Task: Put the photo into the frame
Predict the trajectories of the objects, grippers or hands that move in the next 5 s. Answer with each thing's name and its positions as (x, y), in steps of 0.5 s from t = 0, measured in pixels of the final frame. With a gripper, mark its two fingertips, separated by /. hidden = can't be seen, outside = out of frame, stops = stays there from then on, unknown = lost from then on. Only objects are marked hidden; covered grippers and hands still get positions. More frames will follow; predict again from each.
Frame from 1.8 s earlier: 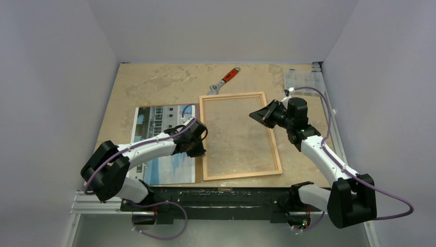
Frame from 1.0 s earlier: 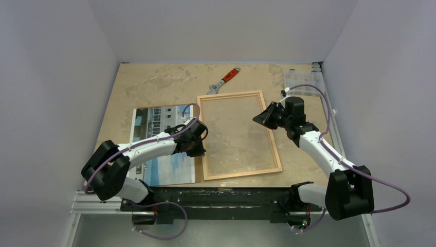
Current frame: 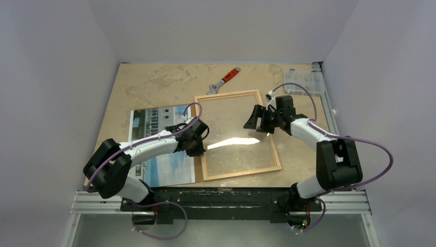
wooden picture frame: (235, 134) (235, 134) (236, 134) (236, 134) (236, 134) (241, 134) (251, 136) (257, 137) stops
clear plastic pane: (234, 134) (235, 134) (236, 134) (236, 134) (236, 134) (241, 134) (251, 136) (257, 137) stops
robot's left gripper: (202, 154)/(202, 154) (203, 154)/(203, 154) (203, 154)/(203, 154) (200, 155)/(205, 154) (200, 156)/(208, 154) (207, 155)/(209, 155) (219, 154)/(221, 154) (216, 153)/(231, 153) (199, 150)/(214, 148) (166, 157)/(177, 152) (172, 163)/(179, 161)
robot's right gripper: (245, 126)/(255, 129) (247, 127)/(262, 131) (252, 127)/(268, 131) (258, 123)/(275, 128) (261, 127)/(278, 133) (260, 126)/(276, 132) (260, 123)/(276, 129) (260, 123)/(276, 129) (255, 125)/(270, 129) (230, 139)/(245, 140) (217, 143)/(233, 142)

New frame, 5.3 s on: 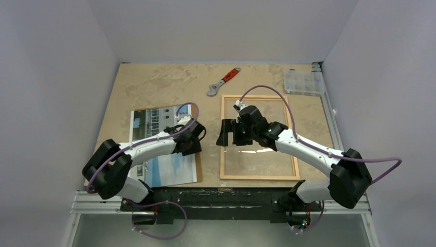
photo of building and sky: (161, 146) (167, 146) (172, 146) (172, 146) (172, 146) (172, 144) (171, 141) stops
brown backing board: (166, 145) (171, 145) (176, 145) (176, 145) (176, 145) (175, 142) stops
robot's left gripper: (192, 153)/(198, 151) (201, 152)/(209, 149) (169, 152)/(182, 143) (150, 160)/(166, 150) (151, 157)/(167, 148) (151, 157)/(168, 148) (152, 157)/(168, 148) (149, 164)/(166, 155) (149, 168)/(167, 158) (140, 164)/(155, 151) (140, 161)/(152, 147)
robot's right gripper: (218, 142)/(234, 141) (217, 143)/(232, 142) (204, 152)/(218, 148) (188, 181)/(200, 172) (188, 204)/(199, 193) (188, 197)/(201, 185) (191, 181)/(207, 171) (191, 167)/(207, 159) (200, 148)/(217, 144) (200, 150)/(216, 147) (198, 149)/(213, 146)

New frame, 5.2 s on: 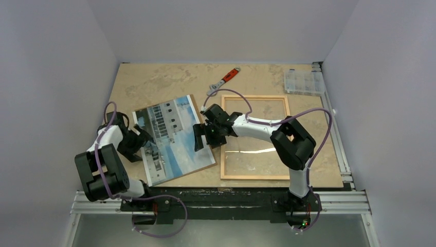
photo of building and sky: (172, 139) (176, 135) (178, 134) (179, 139) (180, 142) (184, 141) (186, 141) (186, 141) (187, 141) stops
brown backing board: (174, 139) (178, 135) (179, 134) (179, 139) (181, 142) (183, 142) stops
robot's left gripper: (143, 158)/(155, 144) (146, 150)/(158, 139) (149, 148)/(160, 139) (151, 160)/(161, 154) (151, 165)/(163, 158) (154, 165)/(167, 158) (157, 165)/(168, 159) (156, 166)/(167, 159) (156, 166)/(168, 159) (159, 164)/(170, 157) (160, 163)/(170, 157)
robot's right gripper: (196, 150)/(211, 147) (198, 148)/(212, 147) (201, 148)/(215, 148) (208, 150)/(216, 149) (216, 152)/(216, 152) (216, 147)/(216, 147) (218, 151)/(229, 147) (230, 160)/(233, 159) (233, 152)/(233, 152) (241, 145)/(253, 145) (229, 152)/(238, 153)

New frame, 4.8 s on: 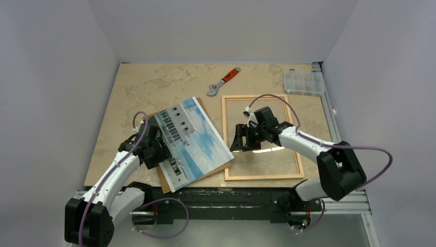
photo of building and sky: (190, 141) (188, 141) (182, 143) (193, 143) (205, 144) (209, 145) (209, 145) (218, 142) (258, 106) (274, 119) (272, 121)
robot's left gripper: (160, 164)/(170, 157) (161, 161)/(171, 154) (159, 157)/(170, 151) (160, 157)/(172, 151) (170, 156)/(180, 150) (176, 160)/(187, 154) (179, 158)/(190, 153) (182, 158)/(193, 153) (208, 152)/(221, 149) (227, 148)/(240, 148) (235, 153)/(242, 153)
robot's right gripper: (231, 149)/(242, 149) (227, 156)/(229, 156) (222, 162)/(222, 162) (229, 149)/(229, 149) (250, 151)/(259, 153) (241, 142)/(255, 144) (232, 140)/(239, 142) (236, 137)/(236, 137) (274, 107)/(274, 107) (283, 116)/(283, 116) (280, 121)/(280, 121)

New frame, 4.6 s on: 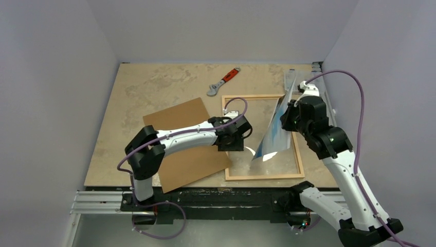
photo of building and sky: (276, 124) (270, 120) (265, 117) (259, 121) (254, 141) (258, 148) (258, 148) (259, 148) (260, 147) (262, 147) (258, 143)
robot's left gripper: (229, 149)/(239, 149) (234, 155)/(240, 155) (227, 162)/(232, 162) (224, 159)/(233, 160) (193, 152)/(208, 147) (202, 154)/(214, 149) (221, 155)/(233, 151) (219, 151)/(230, 146) (221, 146)/(231, 141) (227, 140)/(228, 139) (226, 126)/(226, 126)
robot's right gripper: (282, 117)/(282, 117) (279, 121)/(279, 121) (275, 118)/(275, 118) (267, 122)/(267, 122) (226, 141)/(239, 137) (239, 133)/(253, 135) (251, 146)/(264, 152) (251, 146)/(263, 152) (250, 146)/(262, 152) (251, 143)/(263, 148) (254, 140)/(266, 144)

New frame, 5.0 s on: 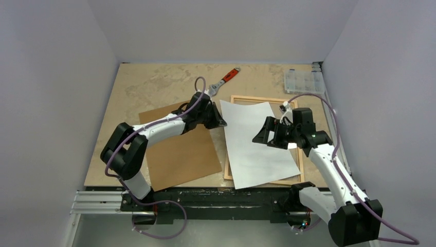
photo of building and sky: (258, 143) (264, 137) stops
robot's left gripper: (226, 124)/(226, 124) (236, 114)/(236, 114) (241, 114)/(241, 114) (241, 113)/(249, 112) (213, 110)/(230, 108) (178, 149)/(196, 145) (163, 159)/(180, 151) (158, 163)/(176, 154) (151, 166)/(169, 157) (142, 163)/(159, 151) (142, 162)/(156, 148)
robot's right gripper: (254, 139)/(266, 143) (257, 136)/(270, 138) (257, 135)/(270, 138) (257, 135)/(270, 138) (254, 137)/(267, 140) (232, 152)/(246, 152) (225, 152)/(237, 150) (227, 156)/(232, 154) (225, 157)/(238, 152) (207, 152)/(222, 147) (207, 146)/(221, 144)

